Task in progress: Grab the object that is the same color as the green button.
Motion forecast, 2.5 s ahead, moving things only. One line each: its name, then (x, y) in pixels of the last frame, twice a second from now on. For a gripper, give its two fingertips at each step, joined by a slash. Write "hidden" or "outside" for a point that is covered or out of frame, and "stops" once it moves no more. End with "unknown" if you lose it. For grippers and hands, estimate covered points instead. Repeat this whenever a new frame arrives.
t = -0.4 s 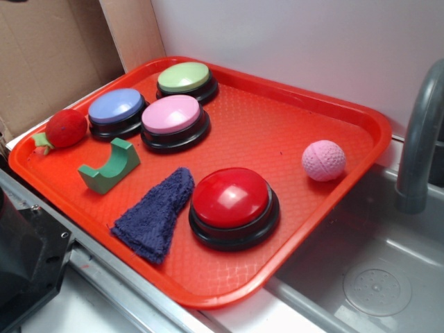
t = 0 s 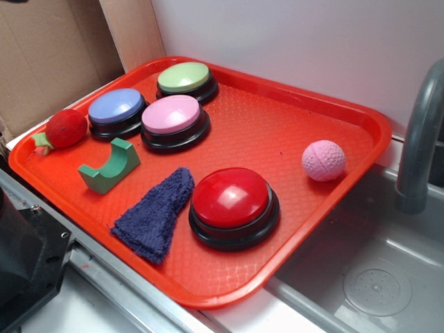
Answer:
green arch block: (110, 167) (110, 167) (110, 167) (110, 167) (106, 166) (102, 119)
robot's right gripper: outside/(21, 2) (29, 63)/(67, 71) (83, 131)/(118, 141) (104, 156)/(138, 169) (110, 163)/(137, 172) (104, 121)/(134, 128)

